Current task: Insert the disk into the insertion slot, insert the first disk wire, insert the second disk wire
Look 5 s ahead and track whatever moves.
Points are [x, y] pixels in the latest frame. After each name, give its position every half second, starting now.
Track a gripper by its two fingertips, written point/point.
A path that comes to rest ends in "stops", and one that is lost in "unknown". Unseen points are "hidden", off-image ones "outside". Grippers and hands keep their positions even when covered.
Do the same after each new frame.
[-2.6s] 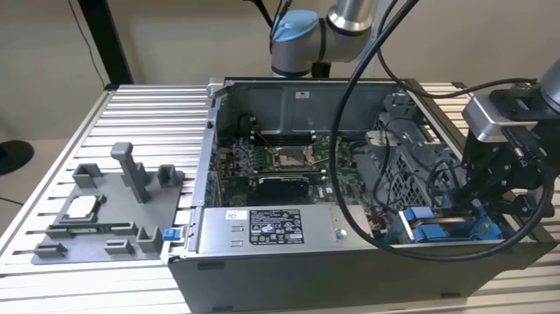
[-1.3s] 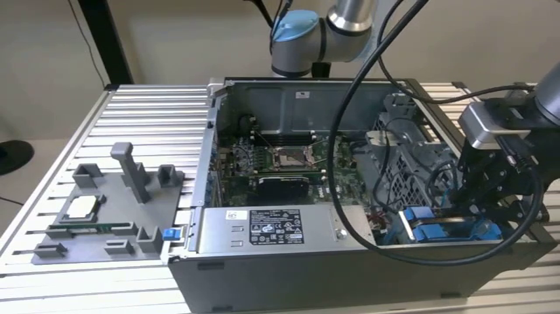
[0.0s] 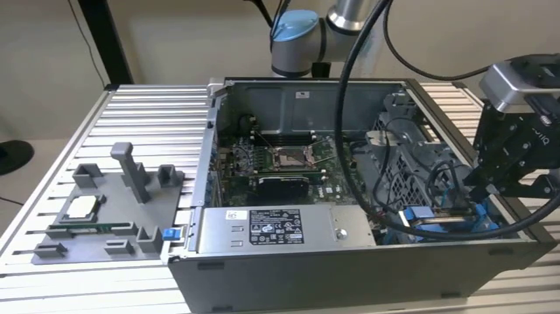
gripper: [472, 188]/[472, 188] [477, 187]/[477, 187] [481, 186]/[481, 186] [485, 184]/[485, 184] [479, 152]/[514, 208] [479, 152]/[514, 208] [478, 155]/[515, 212] [480, 158]/[517, 215] stops

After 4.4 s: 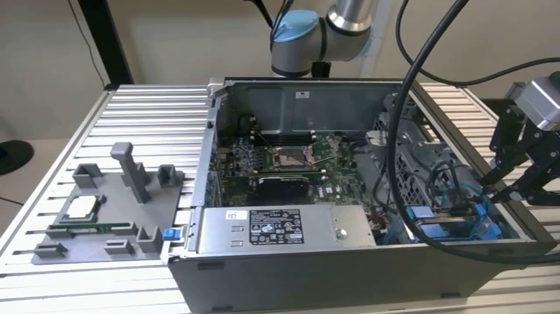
gripper: [480, 158]/[517, 216] [479, 159]/[516, 216] [478, 158]/[514, 215] [487, 186]/[487, 186] [486, 185]/[486, 185] [485, 184]/[485, 184] [485, 184]/[485, 184] [485, 185]/[485, 185] [484, 186]/[484, 186] [484, 186]/[484, 186] [487, 181]/[487, 181]

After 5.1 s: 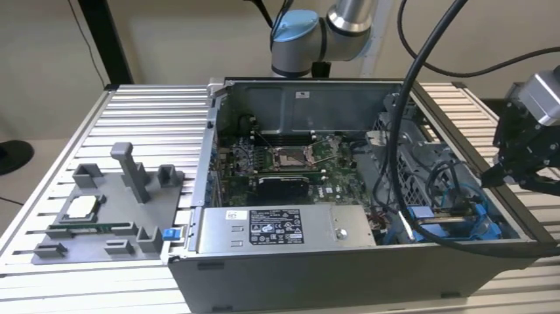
black disk wire: [449, 174] [445, 173] [441, 173] [437, 173] [432, 171] [434, 174] [437, 176] [440, 177] [444, 177] stops
gripper: [489, 179]/[489, 179] [483, 176]/[483, 176] [469, 175]/[469, 175] [456, 174]/[456, 174] [449, 171]/[449, 171] [450, 169]/[450, 169] [454, 177]/[454, 177] [461, 178]/[461, 178] [461, 145]/[495, 205] [467, 147]/[502, 207] [471, 149]/[508, 209]

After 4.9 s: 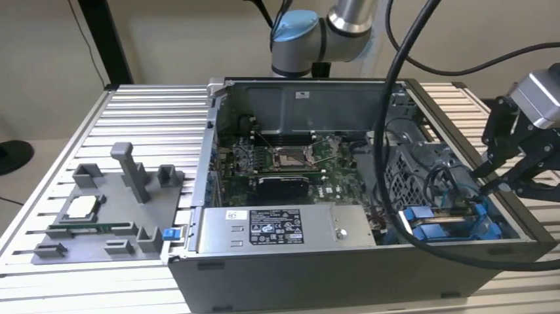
gripper: [470, 149]/[507, 209] [476, 151]/[513, 210] [480, 154]/[519, 213] [481, 157]/[520, 216] [481, 157]/[519, 216] [479, 156]/[515, 215] [478, 153]/[511, 213] [481, 155]/[513, 215] [492, 191]/[492, 191] [493, 190]/[493, 190] [490, 187]/[490, 187]

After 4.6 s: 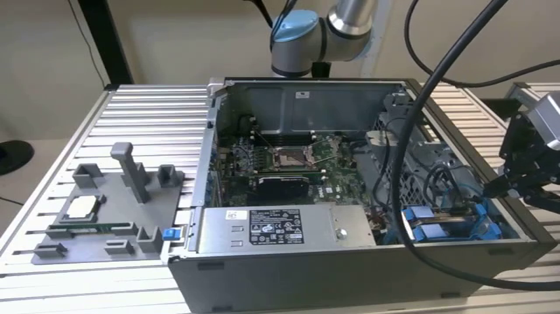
black disk wire: [447, 178] [445, 176] [443, 175] [440, 174] [437, 174] [435, 174] [434, 174] [433, 174] [432, 174] stops
gripper: [492, 190]/[492, 190] [489, 186]/[489, 186] [482, 185]/[482, 185] [472, 184]/[472, 184] [462, 183]/[462, 183] [459, 183]/[459, 183] [454, 183]/[454, 183] [453, 183]/[453, 183] [453, 184]/[453, 184] [451, 188]/[451, 188] [449, 192]/[449, 192]

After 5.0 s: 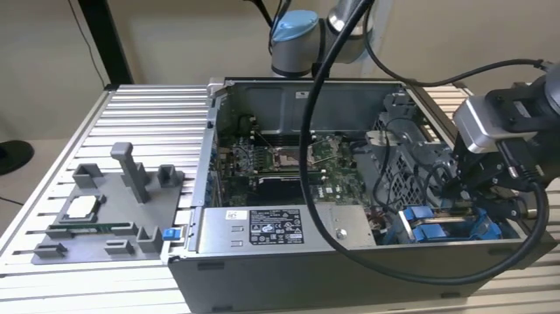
gripper: [449, 192]/[449, 192] [449, 195]/[449, 195] [450, 200]/[450, 200] stops

